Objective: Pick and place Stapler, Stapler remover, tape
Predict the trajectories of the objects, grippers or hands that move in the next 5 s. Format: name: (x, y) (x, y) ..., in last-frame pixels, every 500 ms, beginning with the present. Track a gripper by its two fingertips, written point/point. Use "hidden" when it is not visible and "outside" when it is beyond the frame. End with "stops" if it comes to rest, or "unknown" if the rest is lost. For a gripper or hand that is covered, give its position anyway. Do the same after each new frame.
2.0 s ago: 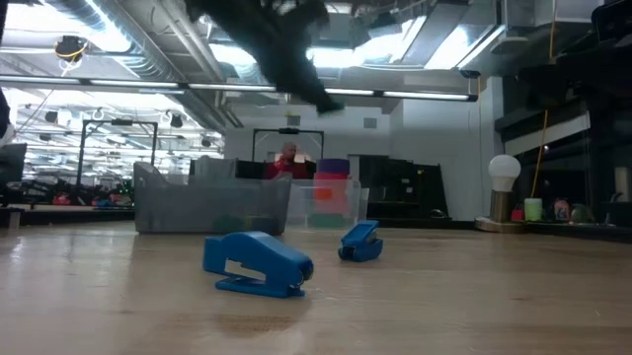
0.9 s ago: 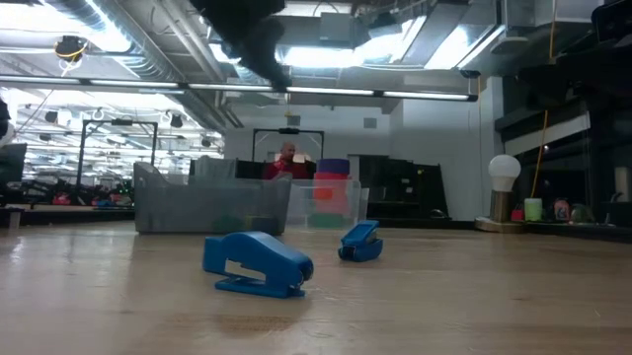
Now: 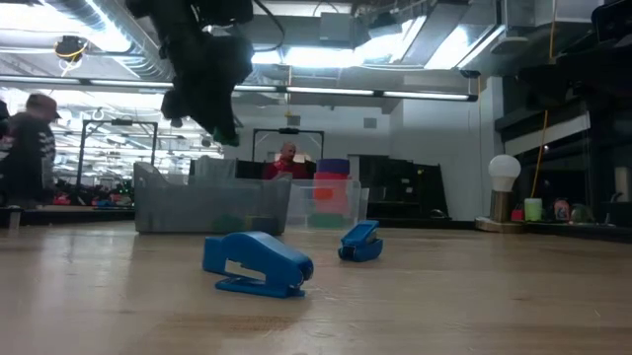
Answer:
small green block: (226, 136) (239, 145) (243, 199) (240, 219) (240, 219) (240, 219) (240, 219) (240, 219) hidden hidden hidden
robot's left gripper: (227, 143)/(231, 140) (242, 154)/(247, 150) (239, 168)/(249, 163) (291, 132)/(300, 119) (329, 70)/(331, 55) (308, 66)/(293, 57) (284, 113)/(246, 105) (270, 218)/(213, 222) (249, 268)/(204, 275) (246, 250)/(232, 253) (284, 142)/(282, 144)

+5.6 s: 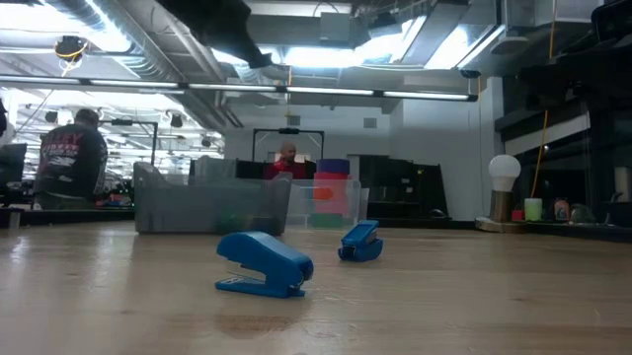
robot's left gripper: (265, 65)/(267, 66) (216, 120)/(219, 120) (182, 165)/(186, 166) (188, 168)/(197, 169) (208, 164)/(219, 163) (306, 96)/(314, 84) (329, 41)/(332, 27) (330, 45)/(328, 31) (353, 115)/(349, 104) (349, 147)/(364, 132) (340, 148)/(358, 135)

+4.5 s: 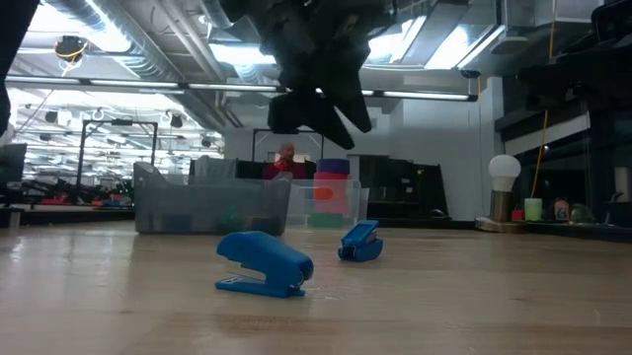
blue stapler: (361, 243) (361, 243) (361, 243) (363, 243) (369, 244) (354, 239) (343, 209) (346, 160) (350, 114) (332, 77) (297, 92)
robot's left gripper: (352, 146)/(366, 131) (340, 148)/(358, 134) (352, 163)/(375, 144) (338, 211)/(368, 192) (365, 238)/(396, 219) (369, 258)/(379, 253) (356, 246)/(360, 245) (370, 175)/(374, 172) (372, 124)/(376, 120) (352, 77)/(355, 74) (314, 96)/(317, 94)

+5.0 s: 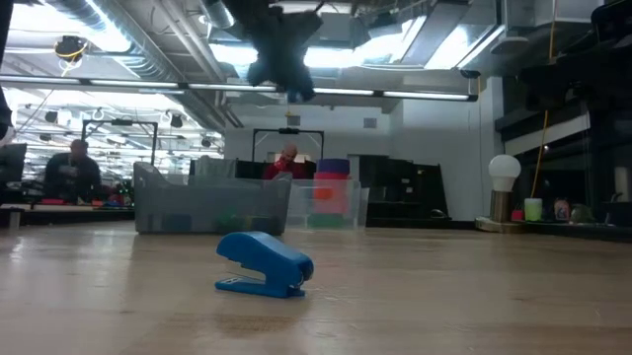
blue stapler: (294, 93) (262, 106) (238, 122) (240, 144) (245, 173) (251, 211) (253, 219) stops
robot's left gripper: (311, 99)/(314, 97) (251, 129)/(254, 129) (247, 130)/(250, 130) (251, 145)/(255, 145) (246, 184)/(250, 185) (249, 182)/(254, 183) (302, 136)/(307, 133) (353, 102)/(355, 95) (326, 125)/(320, 116) (326, 113)/(302, 92) (356, 40)/outside

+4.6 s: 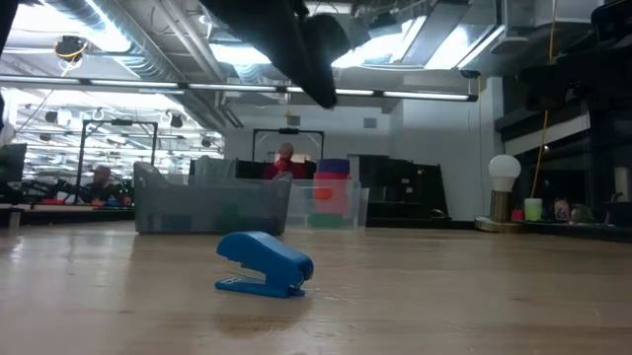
blue stapler: (265, 264) (265, 264) (265, 264) (264, 264) (259, 262) (253, 243) (247, 225) stops
robot's left gripper: (327, 104)/(299, 80) (365, 23)/outside (346, 110)/(285, 76) (308, 253)/(249, 272) (267, 297)/(239, 310) (295, 180)/(281, 181) (318, 62)/(313, 60) (262, 66)/(259, 65) (253, 99)/(251, 98) (221, 173)/(221, 173) (242, 166)/(243, 165)

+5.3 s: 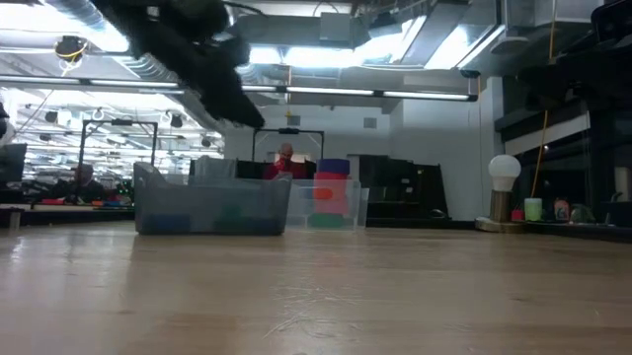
robot's left gripper: (264, 131)/(265, 128) (214, 95)/(213, 91) (173, 98)/(173, 97) (165, 96)/(165, 96) (162, 85)/(162, 84) (161, 95)/(161, 95) stops

